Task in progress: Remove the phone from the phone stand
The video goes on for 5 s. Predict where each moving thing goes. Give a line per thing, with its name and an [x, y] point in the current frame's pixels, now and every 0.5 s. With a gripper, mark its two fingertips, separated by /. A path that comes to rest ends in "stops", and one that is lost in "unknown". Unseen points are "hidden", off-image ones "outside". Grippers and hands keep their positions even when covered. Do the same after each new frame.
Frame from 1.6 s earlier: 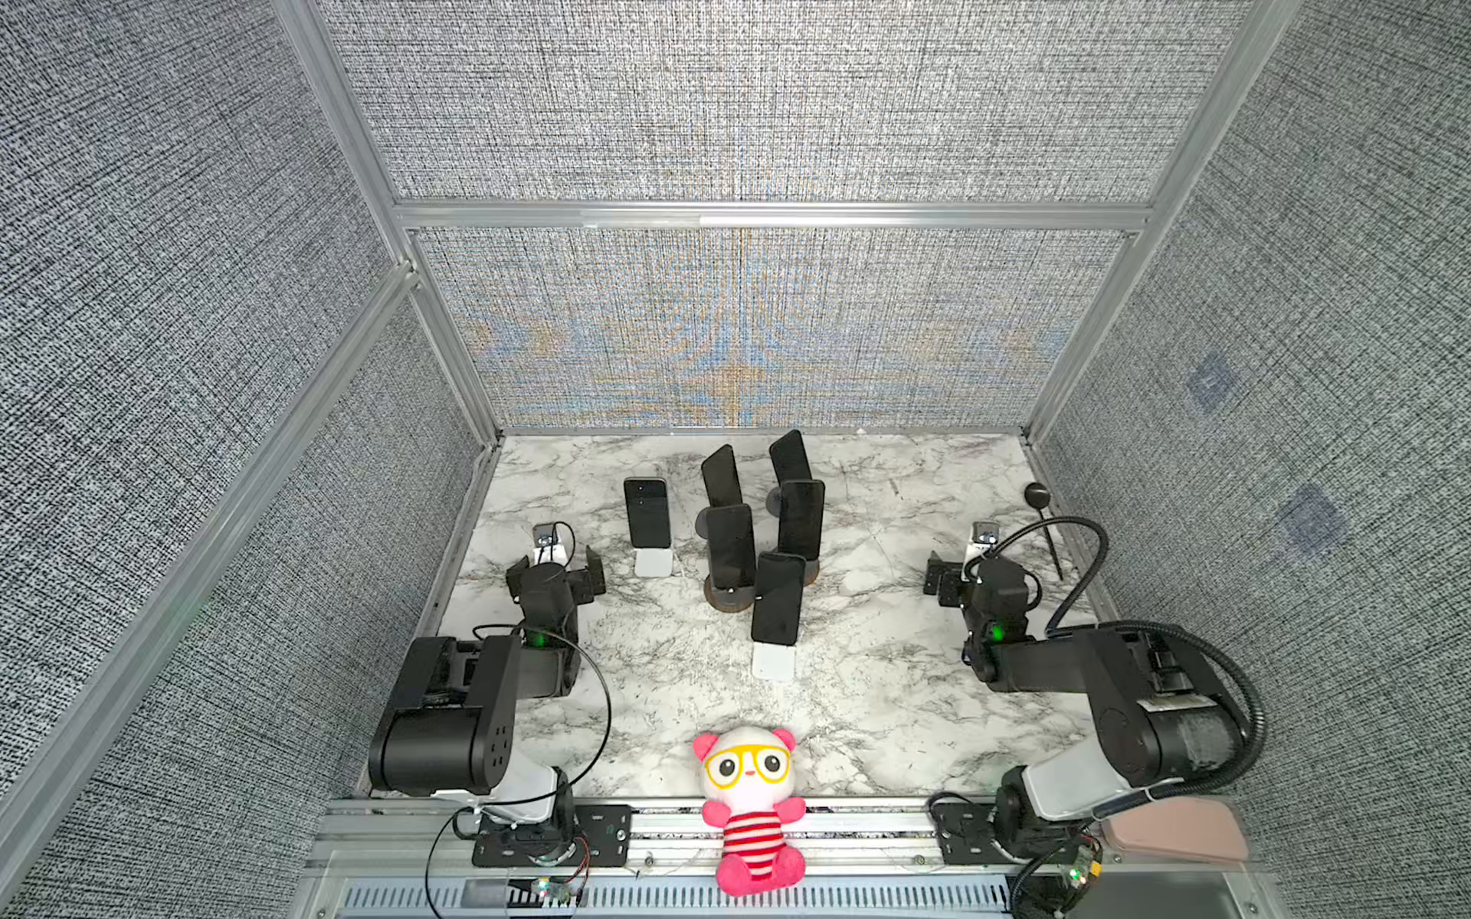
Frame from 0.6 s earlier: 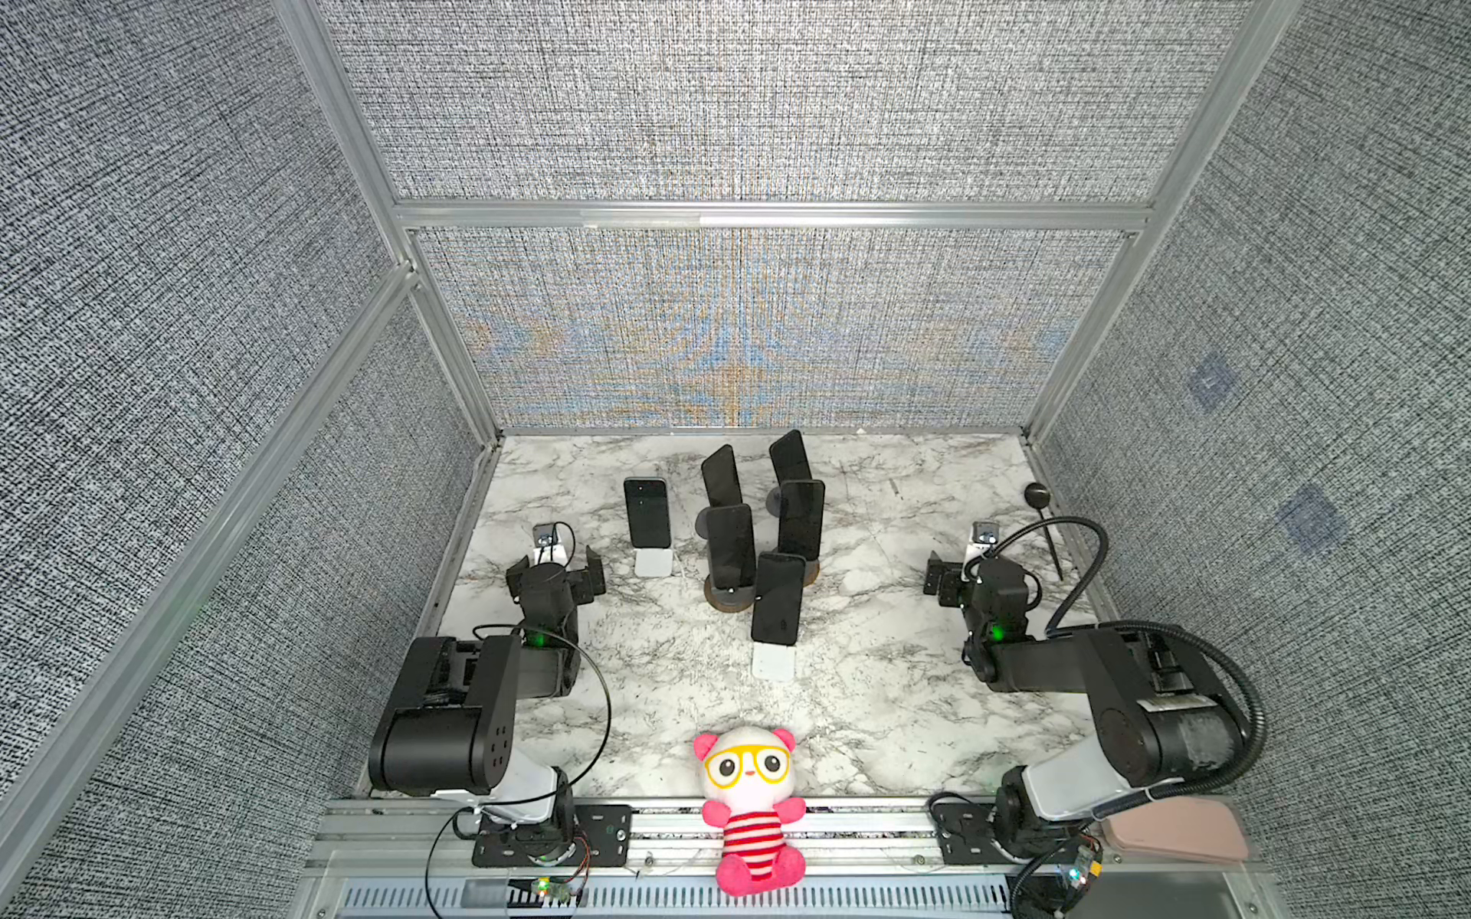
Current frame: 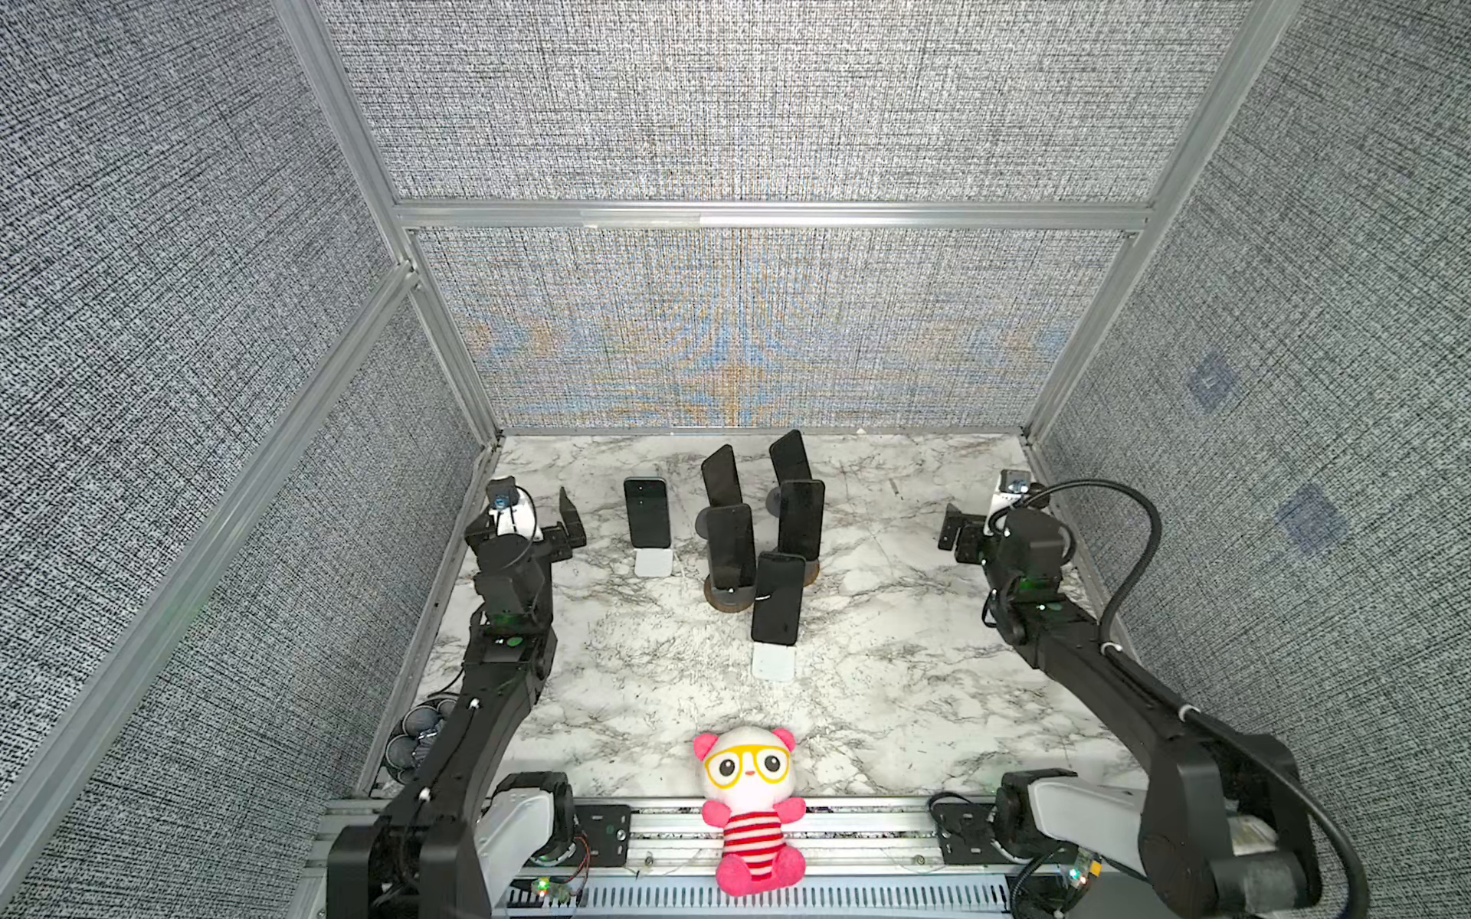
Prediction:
black phone: [648, 512] [648, 512] [648, 512] [648, 511] [645, 502] [642, 493] [676, 507] [729, 515] [742, 506] [757, 490] [769, 477]
robot's left gripper: [496, 507]/[562, 493] [589, 511]/[648, 514] [619, 496]/[672, 500] [627, 488]/[678, 491] [635, 487]/[673, 488] [625, 463]/[666, 463] [669, 490]/[705, 488] [727, 482]/[756, 474] [733, 483]/[758, 474] [756, 481]/[772, 474] [765, 475]/[766, 474]
robot's right gripper: [950, 506]/[1012, 513] [921, 559]/[982, 563] [919, 582]/[979, 586] [924, 590]/[984, 594] [930, 598]/[991, 599] [924, 590]/[983, 588] [814, 577]/[844, 554] [738, 544]/[753, 532] [743, 526]/[745, 524] [799, 500]/[799, 500] [779, 494]/[779, 494]

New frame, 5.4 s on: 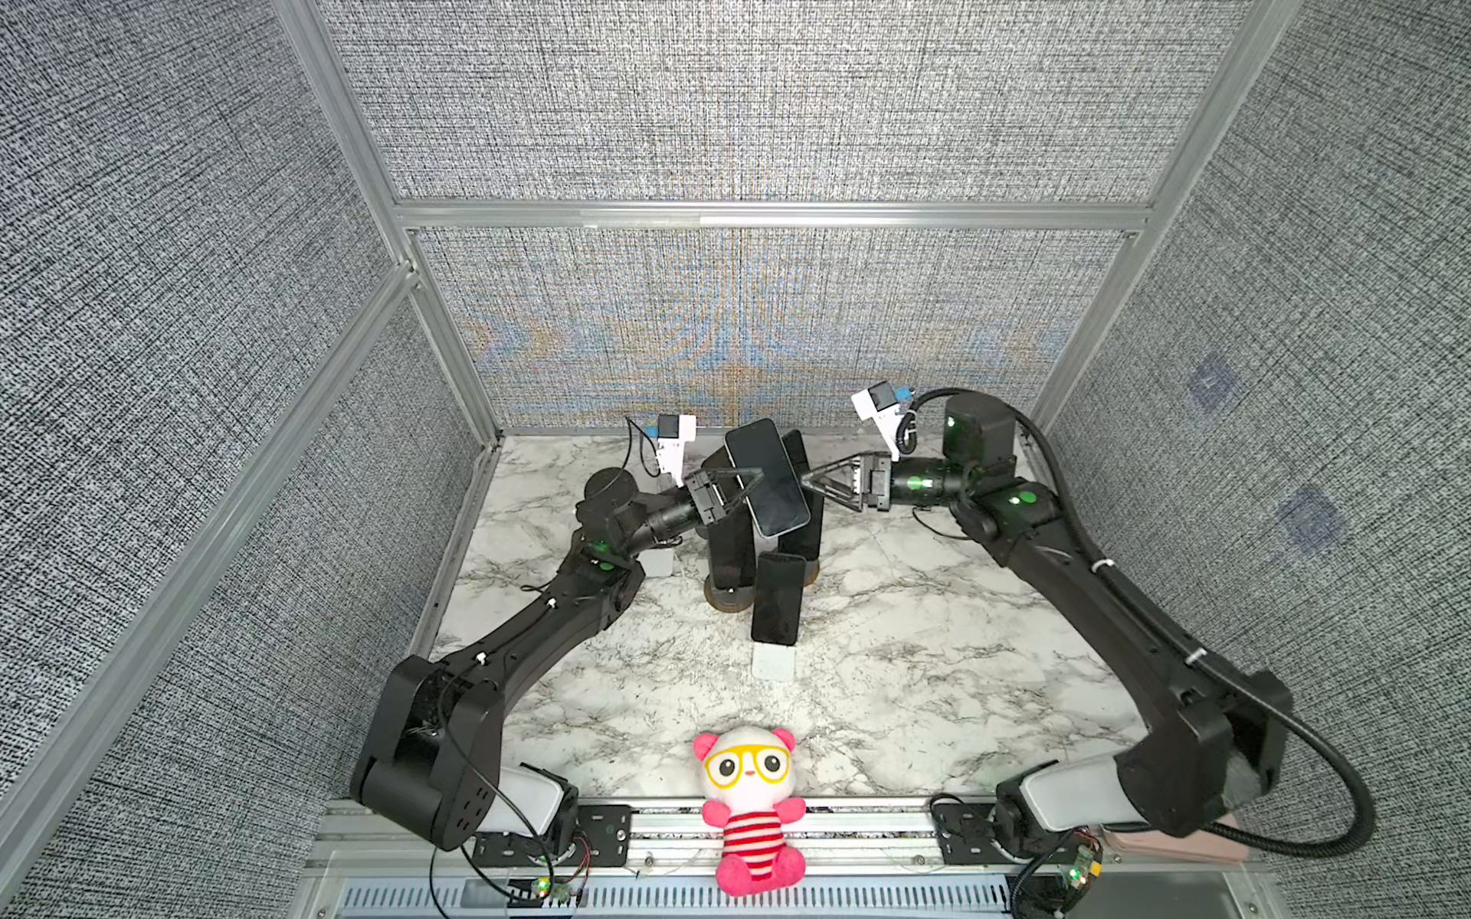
black phone: [768, 476] [768, 480] [775, 478] [781, 476] [803, 489] [824, 503] [846, 517] stops
robot's left gripper: [760, 473]/[761, 472] [763, 481]/[765, 481] [763, 482]/[765, 481] [755, 478]/[774, 474] [706, 494]/[737, 493] [687, 543]/[719, 541] [683, 543]/[715, 541] [681, 542]/[714, 540] [681, 544]/[715, 541] [687, 526]/[723, 526] [673, 465]/[709, 470]
robot's right gripper: [801, 479]/[813, 476] [757, 528]/[809, 500] [756, 516]/[790, 498] [774, 509]/[810, 493] [891, 519]/[929, 518] [844, 518]/[875, 518] [830, 534]/[860, 534] [828, 532]/[858, 532] [823, 531]/[859, 532] [827, 524]/[869, 526] [875, 539]/[921, 542]

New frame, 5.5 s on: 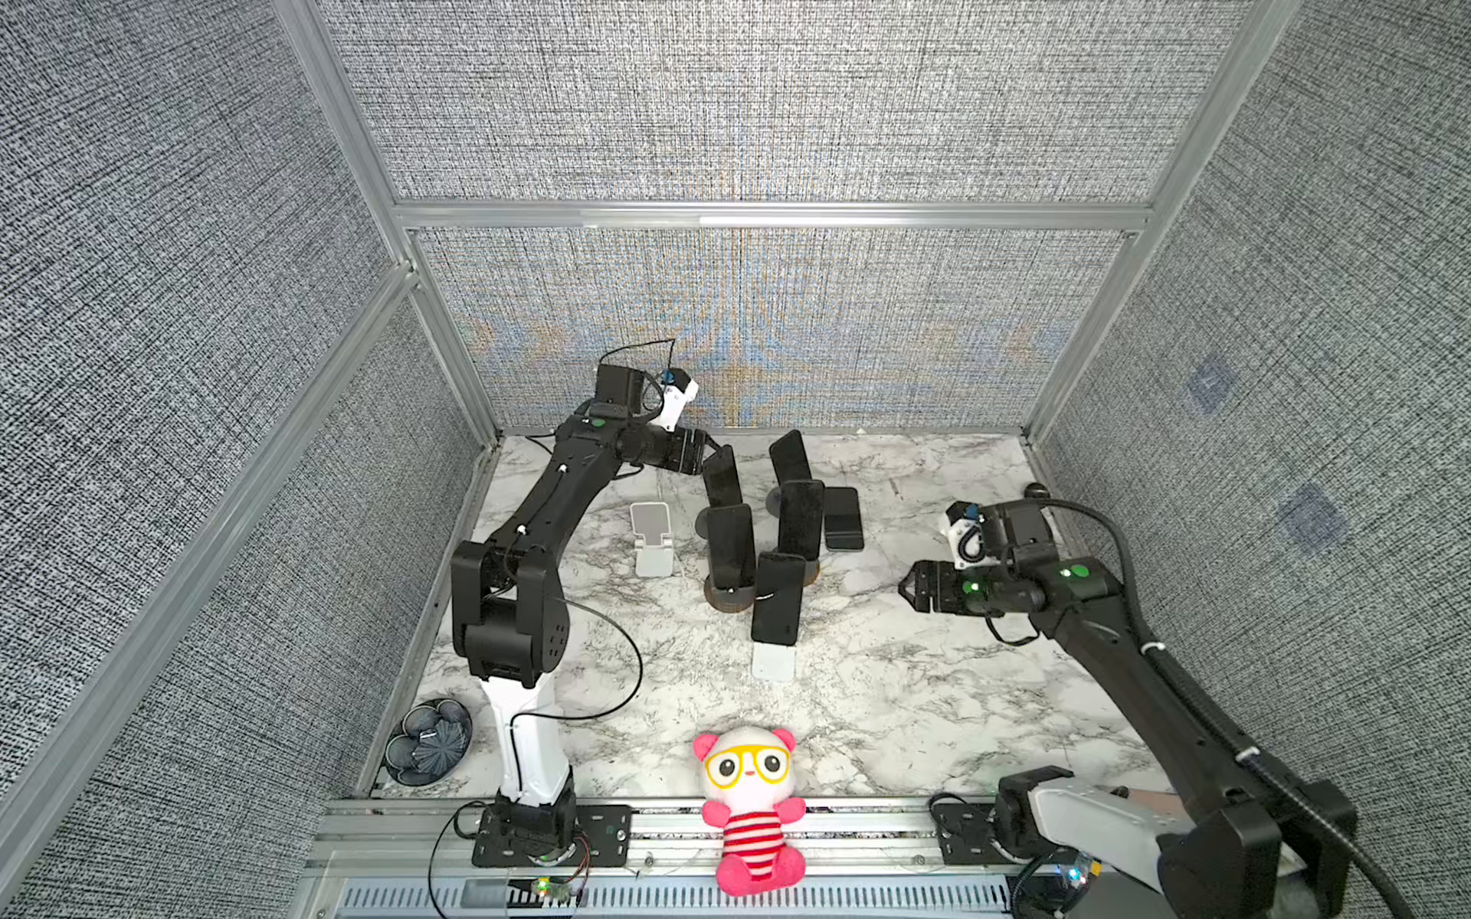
black phone: [724, 480] [724, 479] [724, 476] [724, 469] [713, 411] [727, 475] [750, 518] [751, 524] [750, 524] [784, 511] [889, 480]
robot's left gripper: [689, 446]/[721, 453] [697, 463]/[718, 466] [712, 461]/[716, 461] [711, 450]/[713, 450] [692, 393]/[695, 393] [701, 456]/[704, 456] [728, 497]/[730, 495] [730, 498]/[731, 497] [730, 498]/[732, 496] [725, 495]/[737, 485] [699, 480]/[719, 474]
robot's right gripper: [900, 589]/[946, 593] [906, 619]/[951, 624] [907, 626]/[953, 630] [905, 613]/[951, 614] [883, 554]/[929, 542] [807, 533]/[848, 496] [750, 548]/[782, 499] [744, 548]/[772, 510] [745, 538]/[768, 510] [747, 531]/[771, 505] [862, 485]/[897, 474]

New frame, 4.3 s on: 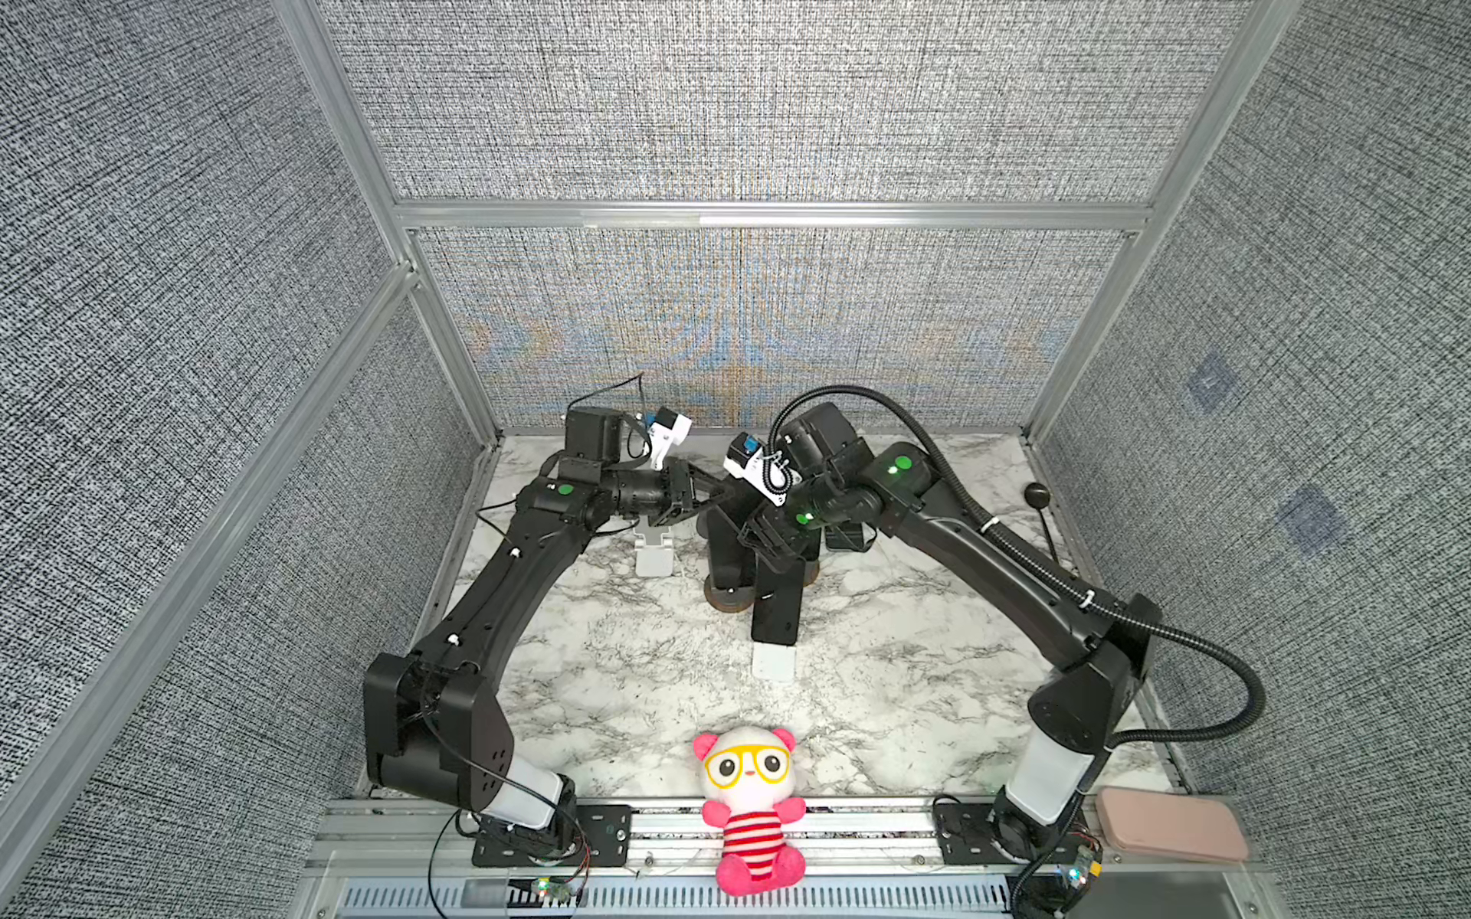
black phone: [749, 522] [854, 490] [913, 490] [903, 502] [889, 511] stops
robot's left gripper: [728, 497]/[734, 492] [711, 483]/[726, 473] [678, 498]/[703, 496] [671, 510]/[697, 510] [670, 510]/[696, 510] [670, 509]/[696, 510] [669, 509]/[695, 510] [669, 511]/[695, 512] [666, 511]/[699, 513] [673, 498]/[714, 518] [704, 470]/[735, 503]
robot's right gripper: [744, 535]/[768, 508] [803, 498]/[834, 478] [916, 499]/[952, 499] [885, 503]/[916, 505] [870, 513]/[900, 514] [870, 519]/[900, 520] [869, 520]/[903, 521] [867, 518]/[905, 519] [889, 498]/[937, 499] [898, 537]/[950, 542] [888, 573]/[931, 575]

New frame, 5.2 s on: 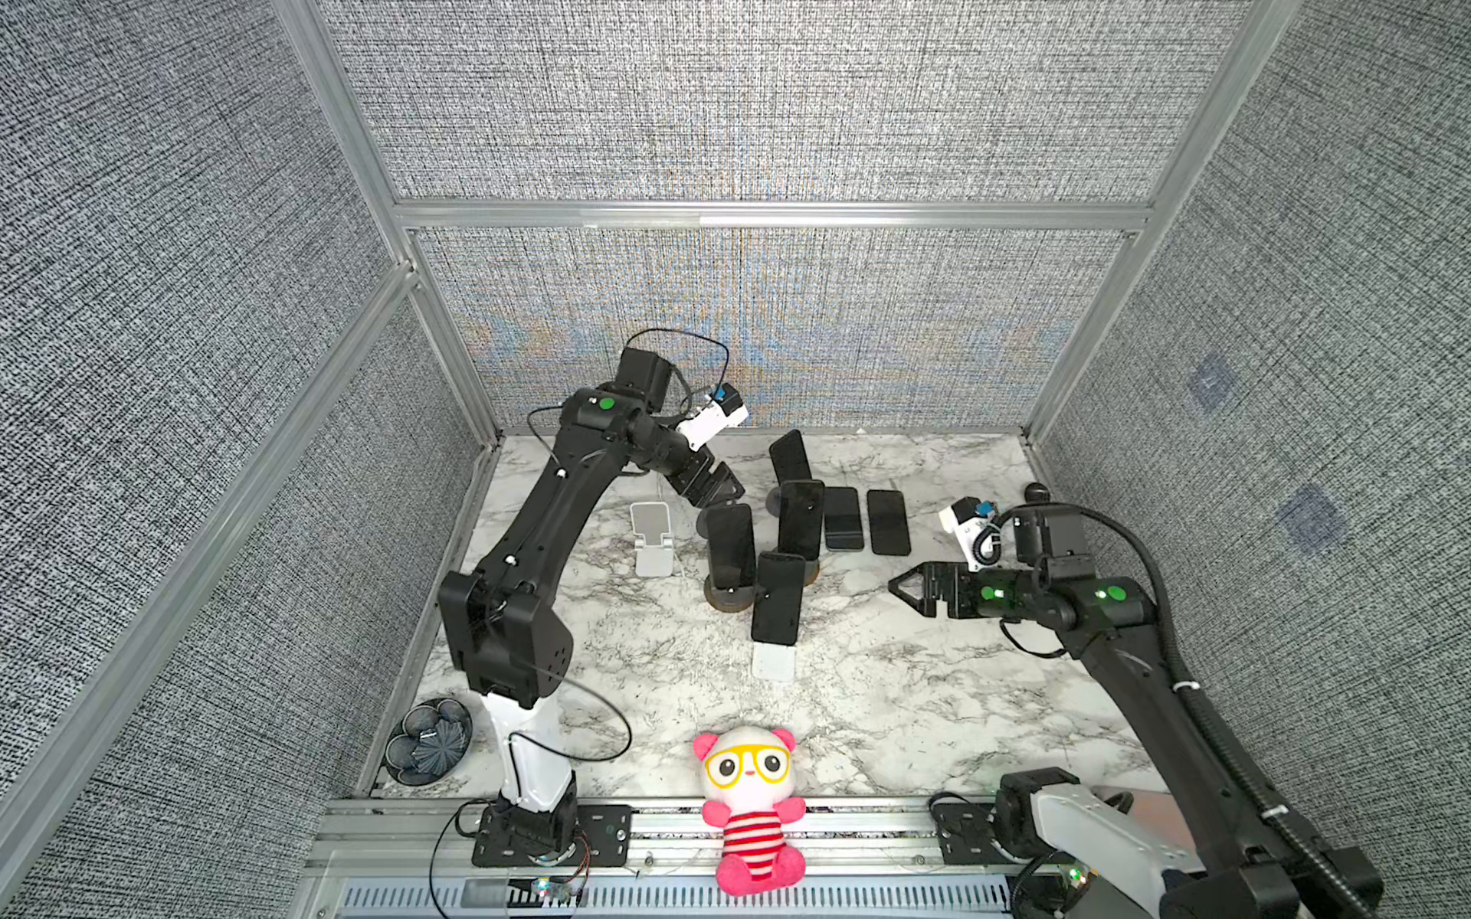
black phone: [731, 547] [731, 547] [731, 547] [733, 547] [731, 540] [729, 492] [751, 483] [778, 521] [779, 536] stops
robot's left gripper: [714, 462]/[741, 493] [726, 486]/[744, 507] [734, 510]/[741, 518] [737, 518]/[739, 520] [734, 513]/[735, 515] [724, 464]/[726, 466] [733, 448]/[735, 447] [751, 493]/[753, 490] [756, 513]/[758, 511] stops
robot's right gripper: [890, 585]/[931, 586] [896, 605]/[939, 606] [900, 606]/[944, 606] [903, 604]/[949, 605] [900, 605]/[946, 605] [895, 598]/[940, 594] [874, 560]/[919, 539] [838, 561]/[877, 519] [792, 553]/[827, 506] [768, 560]/[801, 514] [764, 555]/[789, 522]

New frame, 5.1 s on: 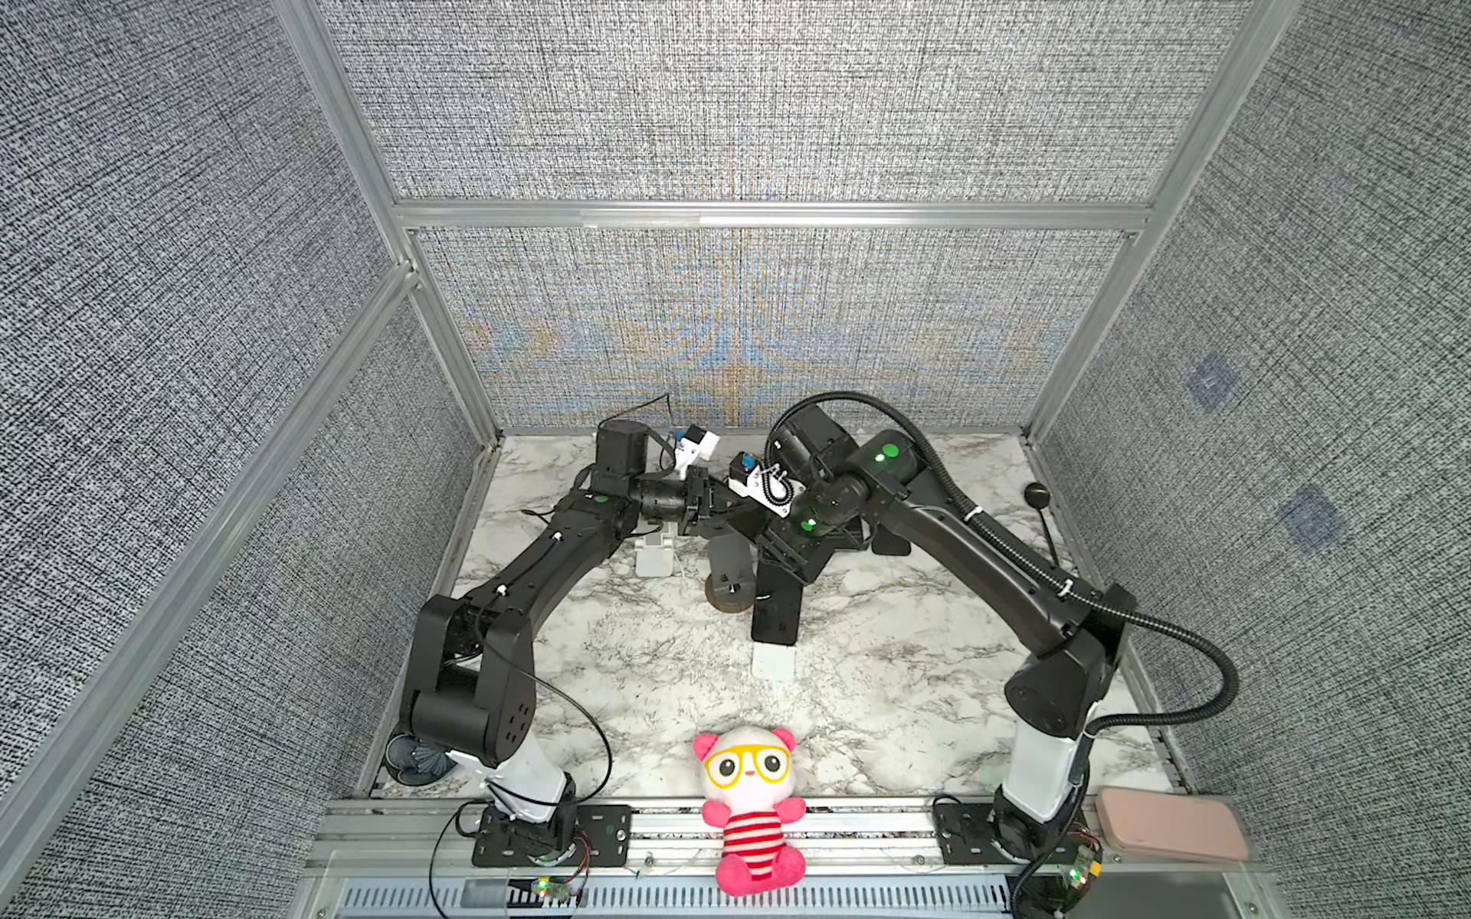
black phone: [777, 538] [777, 535] [803, 522] [915, 493] [946, 504] [942, 509] [940, 514] stops
robot's left gripper: [755, 508]/[756, 506] [753, 507]/[755, 503] [744, 504]/[749, 492] [733, 499]/[741, 488] [718, 506]/[733, 499] stops
robot's right gripper: [765, 553]/[788, 523] [765, 551]/[786, 523] [779, 533]/[804, 508] [904, 496]/[938, 489] [927, 503]/[957, 504] [923, 516]/[950, 518] [921, 518]/[949, 519] [918, 523]/[947, 525] [913, 523]/[952, 526] [936, 506]/[979, 510] [933, 525]/[979, 532]

